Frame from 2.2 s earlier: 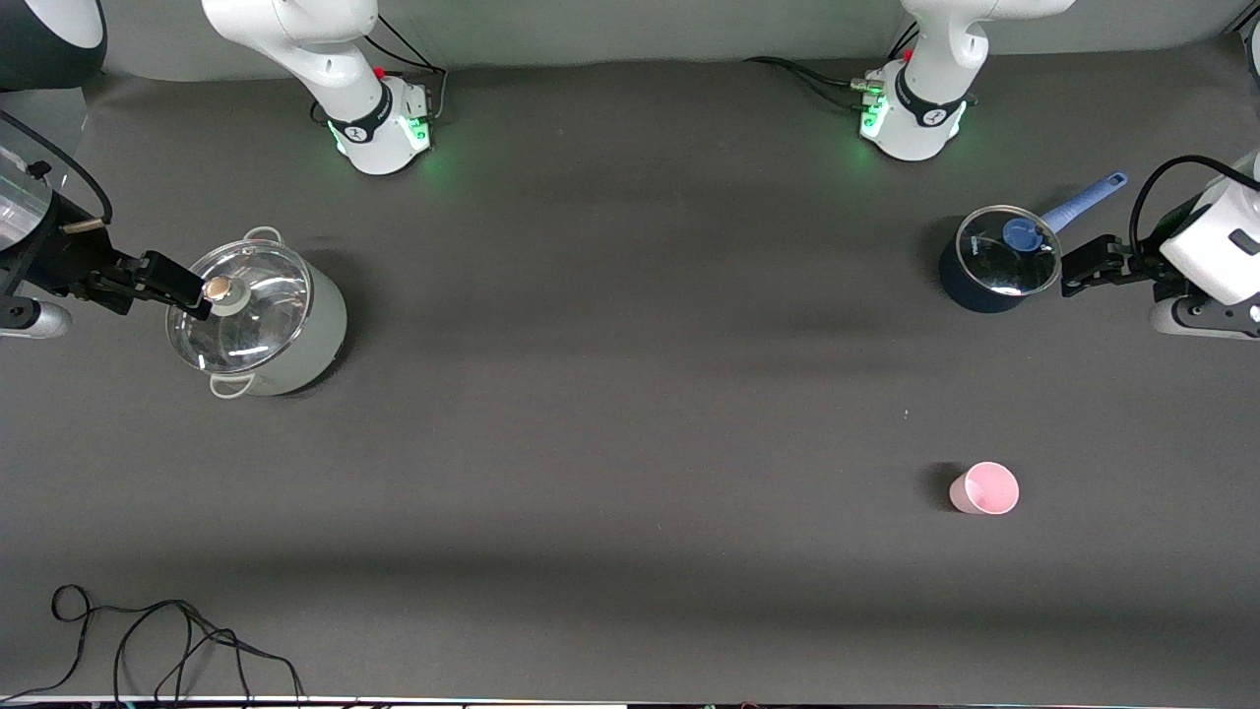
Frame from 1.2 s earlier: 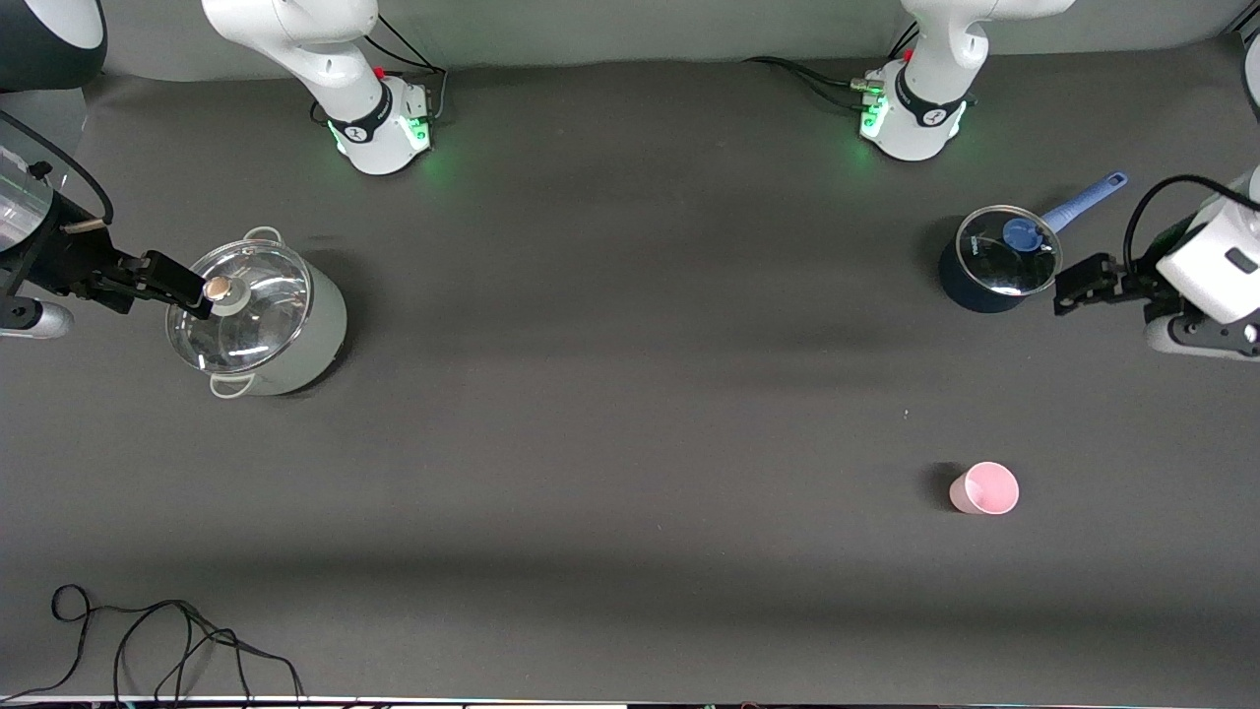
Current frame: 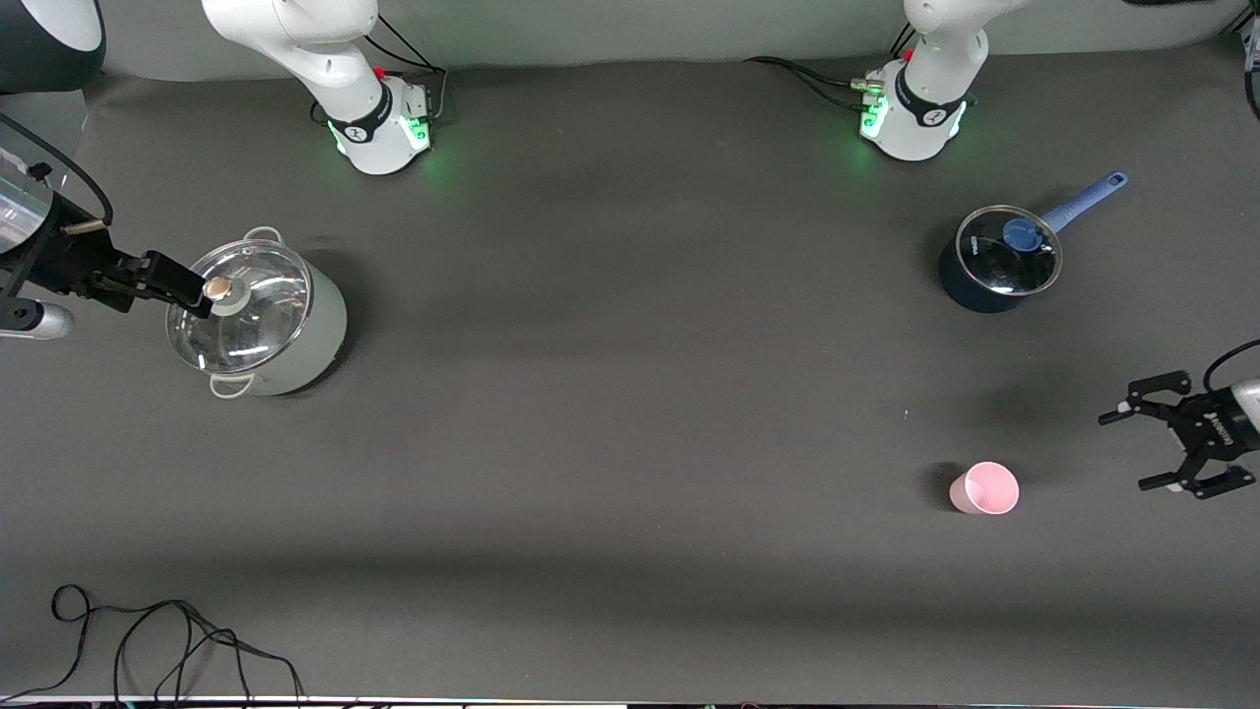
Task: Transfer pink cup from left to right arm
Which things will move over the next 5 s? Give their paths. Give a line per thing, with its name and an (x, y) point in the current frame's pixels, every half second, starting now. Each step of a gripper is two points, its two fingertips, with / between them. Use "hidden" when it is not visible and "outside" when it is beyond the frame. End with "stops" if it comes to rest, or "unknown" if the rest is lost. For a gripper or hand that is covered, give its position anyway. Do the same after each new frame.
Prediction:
pink cup: (984, 488) (984, 488) (984, 488) (984, 488) (984, 488) (984, 490) (949, 505) (858, 493) (756, 419) (679, 334) (610, 258)
robot's left gripper: (1099, 425)/(1136, 485) (1058, 438)/(1088, 494) (1016, 442)/(1046, 494) (980, 452)/(1012, 501) (964, 467)/(998, 515) (959, 480)/(984, 514) (937, 498)/(965, 531) (828, 490)/(861, 524) (689, 385)/(720, 424) (606, 273)/(635, 314) (596, 251)/(626, 293)
robot's right gripper: (133, 305)/(206, 311) (135, 304)/(207, 310) (135, 304)/(207, 310) (135, 304)/(207, 310) (135, 304)/(207, 309) (135, 304)/(207, 309) (135, 304)/(207, 309) (144, 292)/(208, 310) (212, 241)/(265, 279) (379, 205)/(418, 261) (521, 183)/(557, 244)

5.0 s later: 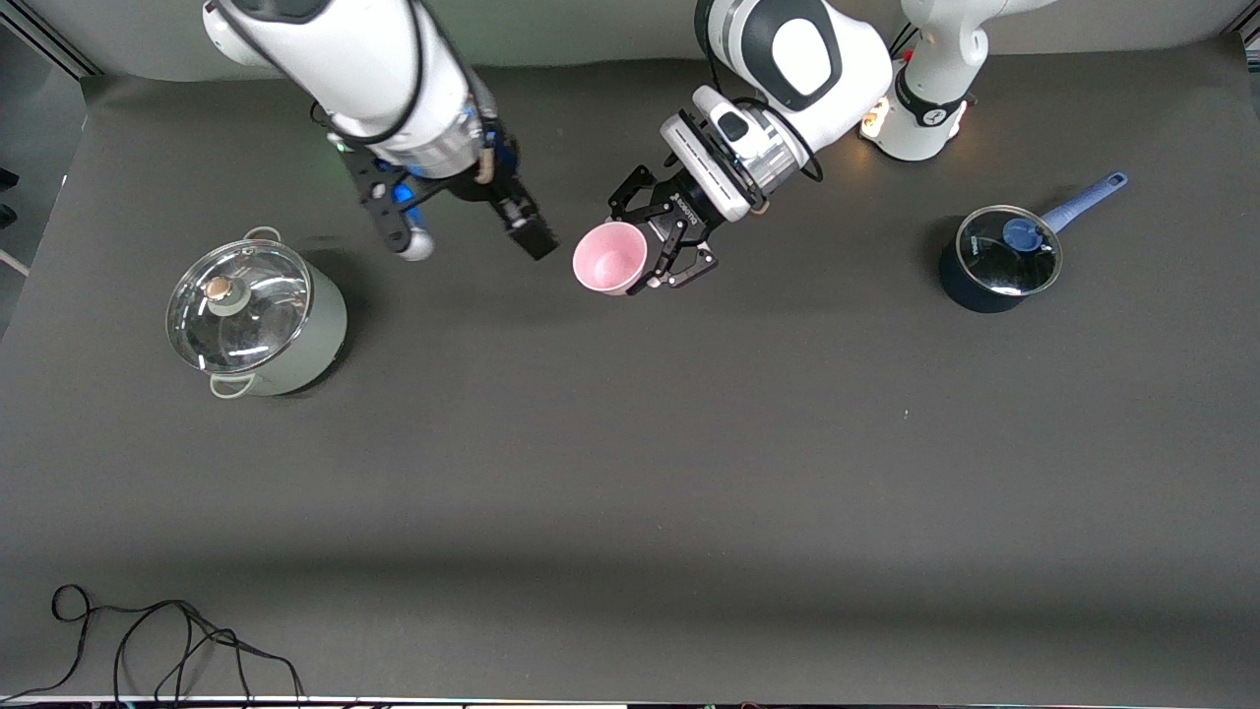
pink cup: (610, 258) (611, 259) (613, 261) (614, 264) (604, 271) (522, 297) (327, 311) (225, 350) (269, 404) (323, 432) (358, 435)
robot's left gripper: (595, 251)/(626, 292) (596, 252)/(627, 294) (597, 253)/(628, 295) (602, 259)/(633, 300) (601, 249)/(644, 305) (643, 306)/(692, 358) (709, 373)/(762, 417) (744, 405)/(803, 448) (757, 426)/(816, 472) (772, 449)/(826, 504) (810, 431)/(857, 492)
robot's right gripper: (513, 184)/(549, 245) (561, 204)/(598, 263) (587, 230)/(616, 272) (601, 248)/(604, 252) (598, 252)/(600, 254) (508, 283)/(511, 285) (278, 306)/(280, 307) (184, 342)/(188, 342) (244, 406)/(247, 407) (311, 429)/(314, 429) (340, 433)/(342, 433)

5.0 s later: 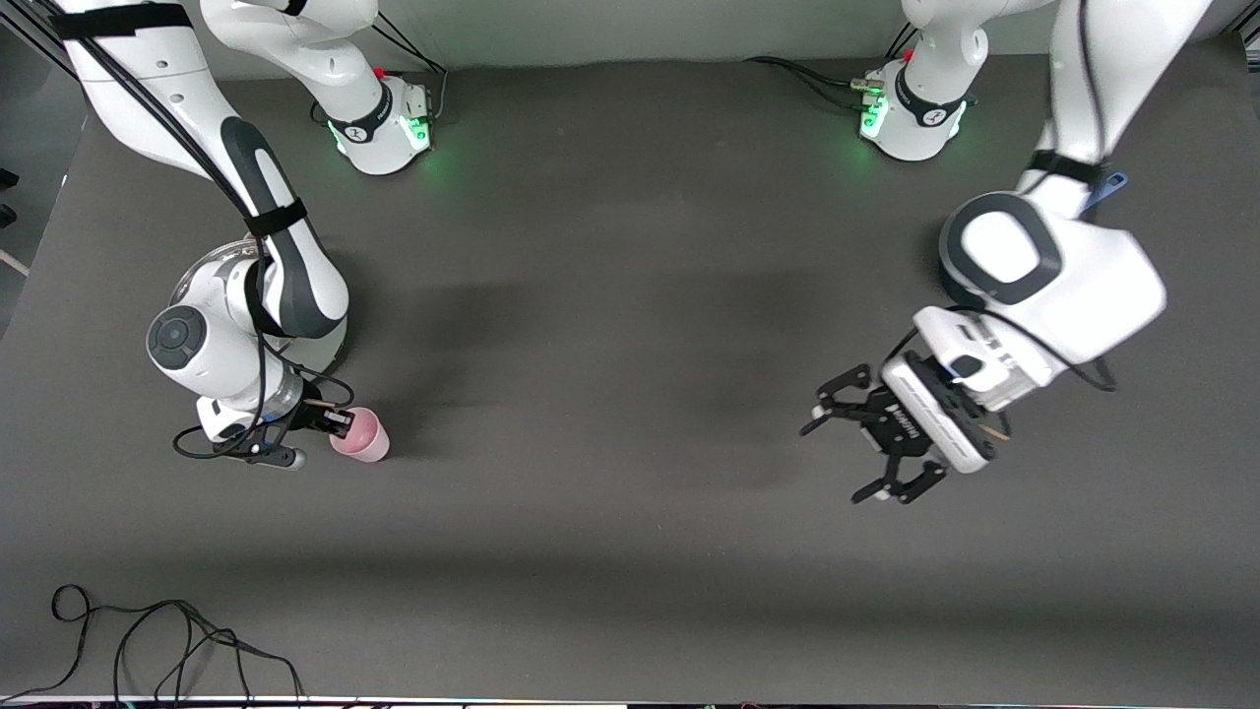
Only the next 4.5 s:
robot's left gripper: (802, 437)/(849, 499) (883, 386)/(936, 425) (923, 352)/(985, 347) (989, 348)/(1061, 350) (1023, 335)/(1101, 338) (1057, 339)/(1133, 341) (1043, 334)/(1122, 340) (1038, 325)/(1120, 330) stops
robot's right gripper: (339, 432)/(342, 433) (313, 429)/(342, 433) (214, 363)/(275, 368) (130, 293)/(202, 296) (134, 299)/(206, 304) (124, 298)/(195, 304) (114, 289)/(183, 296) stops

